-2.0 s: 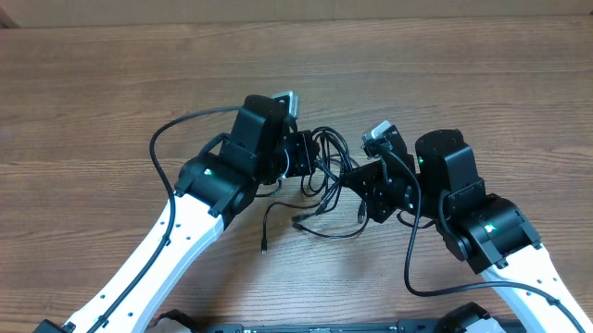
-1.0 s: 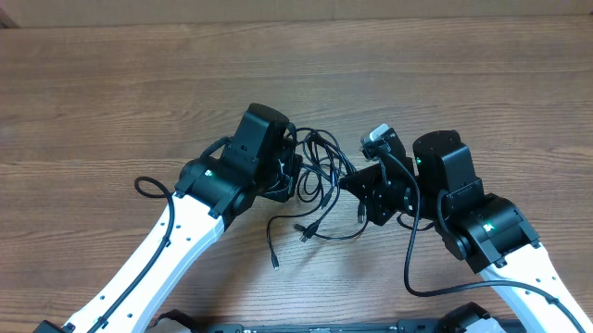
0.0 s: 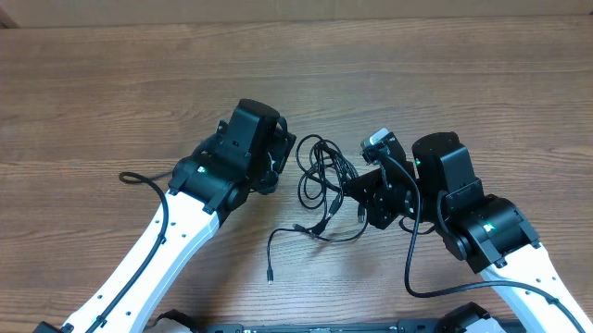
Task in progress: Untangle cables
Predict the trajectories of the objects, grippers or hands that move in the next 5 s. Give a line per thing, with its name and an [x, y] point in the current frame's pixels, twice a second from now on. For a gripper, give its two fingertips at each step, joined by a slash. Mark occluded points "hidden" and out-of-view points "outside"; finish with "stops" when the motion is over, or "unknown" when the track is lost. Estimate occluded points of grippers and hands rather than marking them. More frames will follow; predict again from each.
long black cable with silver plug: [317, 191] [317, 191] [316, 190] [311, 193] [307, 198] stops
robot's left gripper: [277, 164]/[289, 136] [272, 169]/[301, 149] [287, 176]/[320, 156] [285, 171]/[300, 162] [277, 175]/[282, 171] [265, 195]/[278, 171] [260, 188]/[291, 157] [253, 180]/[298, 165] [266, 172]/[309, 170] [266, 171]/[312, 172] [268, 169]/[314, 170]

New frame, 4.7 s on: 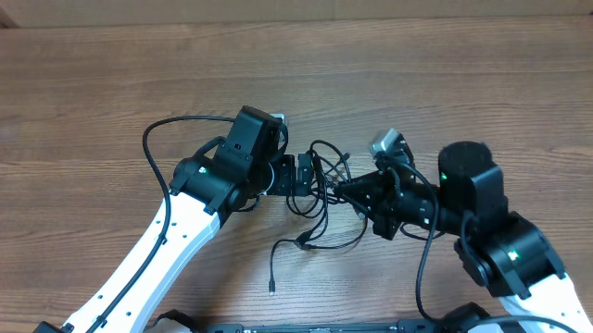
short black cable: [329, 191] [330, 191] [331, 191] [330, 191] [331, 191] [330, 194] [323, 197] [316, 191] [309, 177] [304, 171] [301, 174]
robot's left gripper: [266, 171]/[312, 172] [269, 168]/[314, 169] [264, 162]/[308, 161] [268, 163]/[311, 162] [292, 166]/[329, 169] [301, 167]/[332, 175] [300, 165]/[317, 168] [294, 160]/[294, 160] [284, 137]/[284, 137] [285, 121]/[285, 121] [266, 136]/[266, 135]
robot's right gripper: [339, 188]/[339, 188] [347, 190]/[347, 190] [341, 190]/[341, 190] [335, 194]/[335, 194] [334, 198]/[334, 198] [332, 201]/[332, 201] [330, 209]/[330, 209] [332, 206]/[332, 206] [353, 184]/[354, 182] [344, 177]/[345, 176] [330, 187]/[345, 174]

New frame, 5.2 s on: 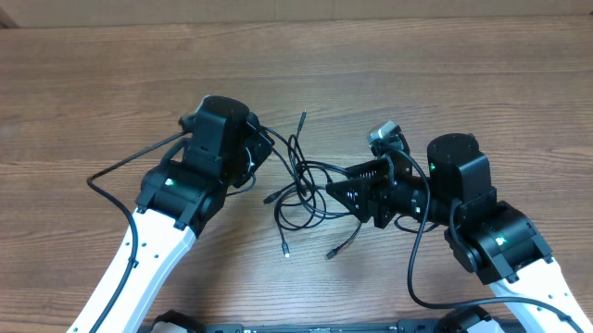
short black cable: [300, 177] [317, 180] [324, 181] [325, 180] [329, 180] [332, 181] [303, 187] [276, 186] [265, 189] [284, 192] [291, 196]
long black cable with silver plug: [309, 198] [316, 202] [318, 203] [317, 203] [319, 204] [322, 207] [295, 207] [281, 205] [272, 205] [281, 210] [287, 212]
robot's left gripper: [264, 137]/[264, 137] [291, 145]/[291, 145] [291, 141]/[291, 141] [288, 134]/[288, 134] [300, 136]/[300, 135] [303, 144]/[303, 143] [246, 160]/[246, 159] [221, 174]/[222, 174] [216, 163]/[216, 163] [255, 155]/[255, 154] [260, 156]/[260, 156]
robot's right gripper: [329, 187]/[344, 174] [323, 193]/[336, 178] [320, 189]/[330, 178] [316, 189]/[323, 179] [319, 190]/[328, 180] [321, 183]/[321, 183] [321, 184]/[321, 184] [323, 185]/[323, 185] [332, 191]/[336, 186] [320, 194]/[334, 177] [319, 198]/[332, 185]

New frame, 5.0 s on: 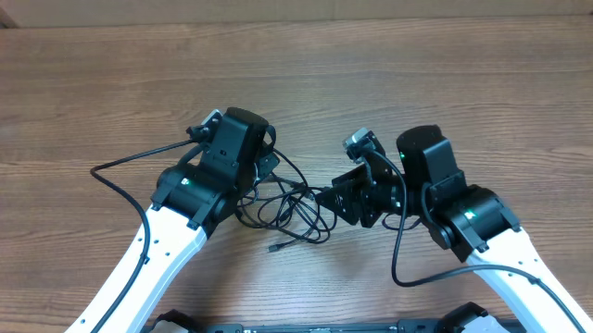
short black cable: [291, 196] [297, 198] [303, 199] [306, 200] [306, 201] [304, 202] [306, 202] [305, 189] [297, 187] [306, 183] [324, 163]
robot's left gripper: [260, 156]/[260, 156] [271, 160]/[271, 160] [277, 157]/[277, 157] [280, 157]/[280, 157] [273, 158]/[273, 158] [261, 163]/[261, 163] [259, 162]/[259, 162] [231, 174]/[231, 173] [211, 180]/[212, 180] [222, 170]/[222, 170] [270, 127]/[271, 127]
robot's right gripper: [319, 198]/[332, 185] [314, 199]/[325, 189] [318, 198]/[328, 190] [320, 194]/[322, 193] [322, 195]/[322, 195] [324, 197]/[324, 197] [332, 198]/[332, 198] [361, 194]/[361, 194] [382, 193]/[382, 193] [383, 198]/[403, 186] [369, 192]/[398, 182]

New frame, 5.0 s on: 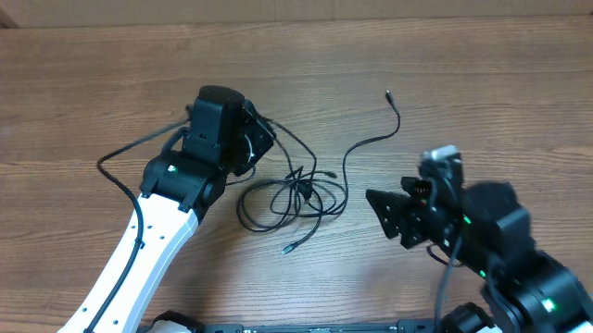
short black cable: [324, 163] [332, 156] [325, 150] [320, 150] [319, 151] [309, 151] [303, 172] [298, 166] [315, 131] [345, 111] [380, 69]
long black cable with silver plug: [289, 204] [293, 203] [295, 202] [295, 202] [295, 203] [295, 203] [297, 203] [302, 205] [307, 208] stops
robot's left gripper: [270, 127]/[271, 127] [290, 109]/[290, 109] [288, 91]/[288, 91] [282, 83]/[282, 83] [282, 82]/[282, 81] [256, 93]/[257, 90] [221, 161]/[246, 120] [210, 187]/[244, 151] [209, 189]/[244, 153] stops
robot's right gripper: [369, 192]/[398, 182] [334, 192]/[360, 179] [327, 195]/[352, 183] [310, 188]/[330, 169] [294, 182]/[305, 164] [296, 186]/[296, 186] [296, 180]/[296, 180] [306, 135]/[306, 135] [339, 101]/[339, 101] [379, 57]/[379, 57] [449, 11]/[449, 11]

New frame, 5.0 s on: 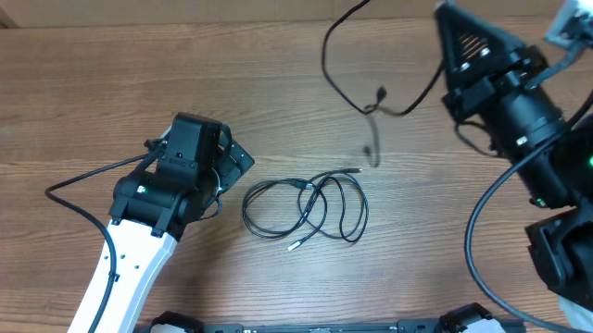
short black cable: [380, 69] [496, 90] [576, 148] [584, 247] [586, 265] hidden hidden hidden hidden hidden hidden
robot's right gripper: [449, 11]/[449, 11] [572, 5]/[572, 5] outside outside outside outside outside outside [573, 135]/[590, 178] [466, 113]/[498, 144] [388, 131]/[428, 146]

